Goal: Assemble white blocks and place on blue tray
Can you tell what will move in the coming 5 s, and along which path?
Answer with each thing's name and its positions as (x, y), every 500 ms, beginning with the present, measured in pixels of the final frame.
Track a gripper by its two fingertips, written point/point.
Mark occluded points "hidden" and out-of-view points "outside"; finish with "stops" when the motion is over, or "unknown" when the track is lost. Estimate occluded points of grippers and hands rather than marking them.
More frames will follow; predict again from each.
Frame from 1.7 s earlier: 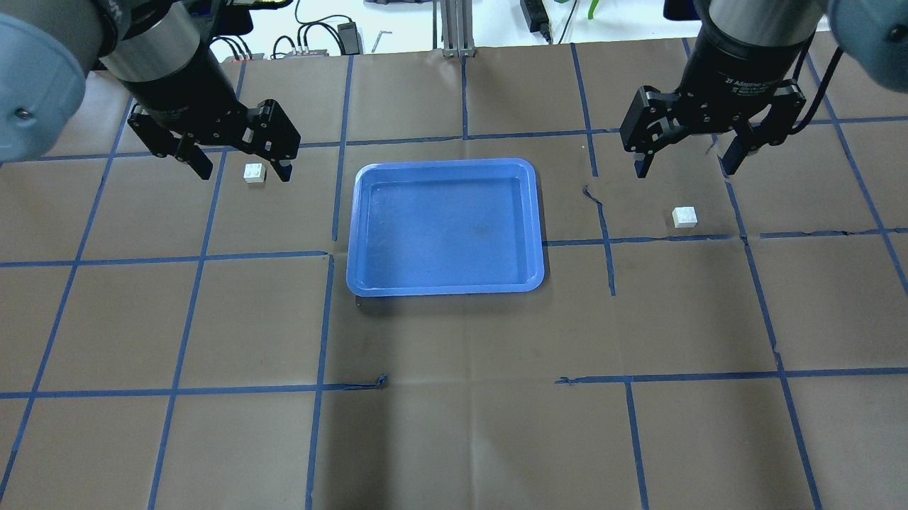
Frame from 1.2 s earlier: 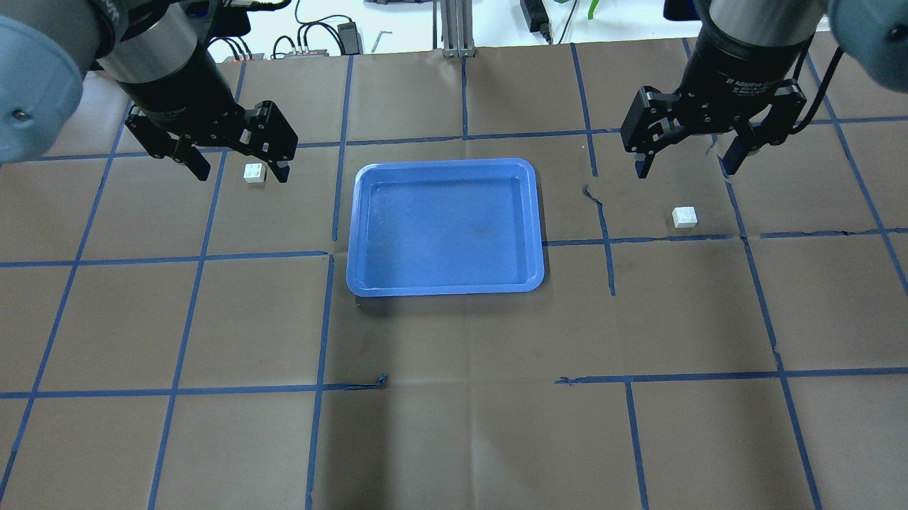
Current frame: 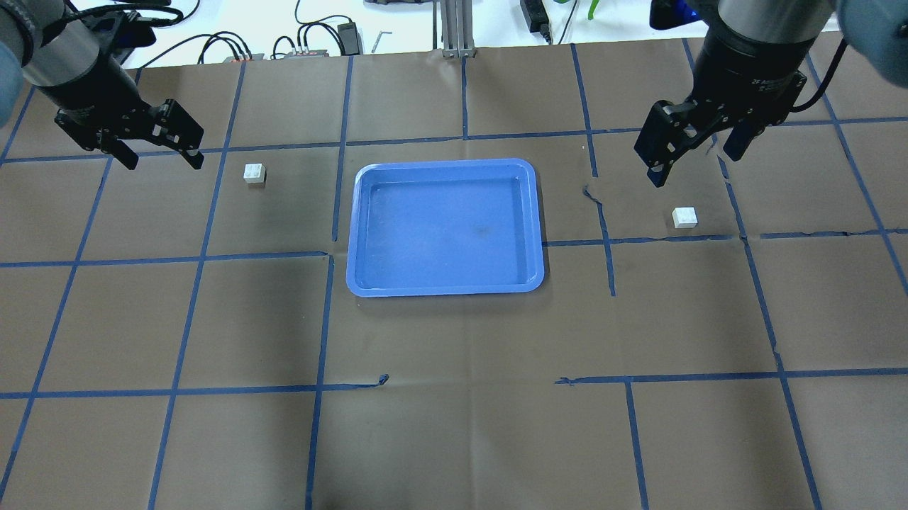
white block: (254, 173) (254, 173) (254, 173) (254, 173) hidden hidden hidden hidden hidden (406, 177) (417, 196)
robot's left gripper: (148, 169)/(207, 168) (182, 163)/(232, 162) (217, 166)/(261, 165) (234, 175)/(275, 175) (245, 180)/(275, 180) (253, 179)/(268, 179) (251, 168)/(267, 170) (300, 155)/(315, 161) (343, 156)/(358, 165) (385, 167)/(395, 180) (425, 201)/(427, 218)
robot's right gripper: (658, 180)/(727, 156) (709, 176)/(746, 133) (757, 175)/(756, 123) (763, 205)/(750, 155) (724, 221)/(712, 176) (709, 234)/(697, 191) (703, 240)/(691, 198) (693, 235)/(684, 200) (688, 227)/(683, 206) (690, 218)/(686, 202) (695, 199)/(691, 182)

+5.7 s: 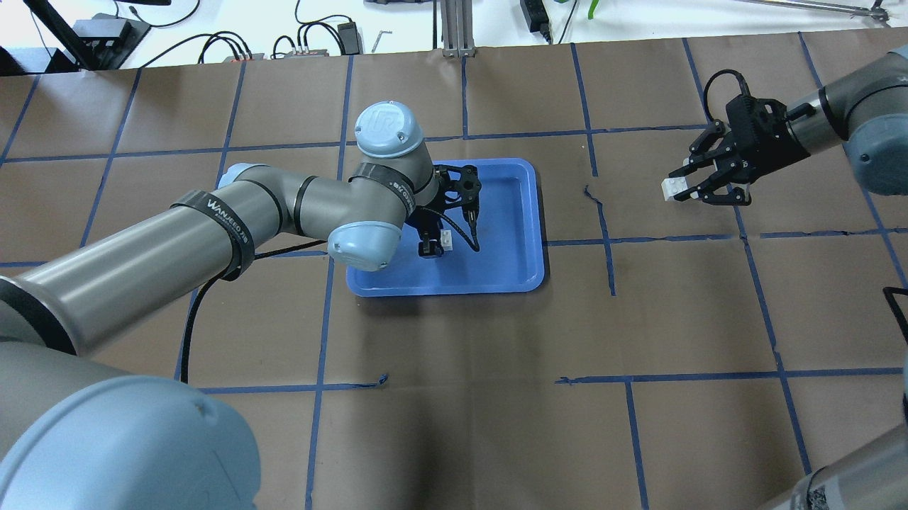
white block: (674, 188) (649, 193) (601, 195) (532, 202) (486, 217) (471, 229) (466, 234) (460, 238) stops
robot's left gripper: (443, 231)/(443, 252) (435, 205)/(436, 250) (376, 196)/(379, 245) (310, 198)/(325, 250) (250, 183)/(302, 214) (227, 172)/(297, 177) (212, 176)/(286, 177) (213, 178)/(287, 178) stops
robot's right gripper: (677, 196)/(673, 178) (660, 203)/(655, 184) (605, 202)/(601, 184) (524, 208)/(524, 190) (478, 224)/(479, 207) (469, 238)/(470, 221) (464, 243)/(465, 226) (459, 246)/(460, 229) stops

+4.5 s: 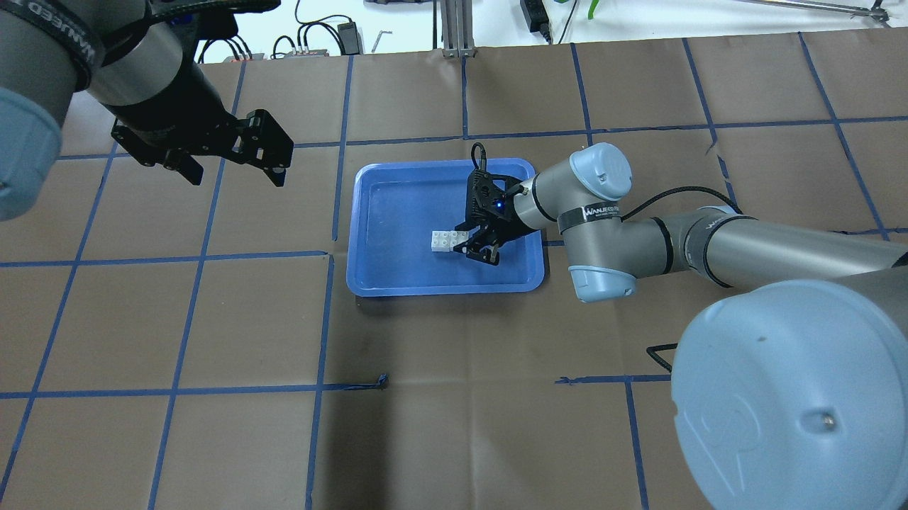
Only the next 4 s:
robot's right gripper: (458, 248)/(459, 231) (458, 249)/(459, 232) (457, 249)/(459, 229) (457, 250)/(459, 226) (463, 251)/(470, 208) (510, 233)/(526, 192) (572, 221)/(610, 192) (624, 202)/(687, 188) (627, 186)/(705, 183)

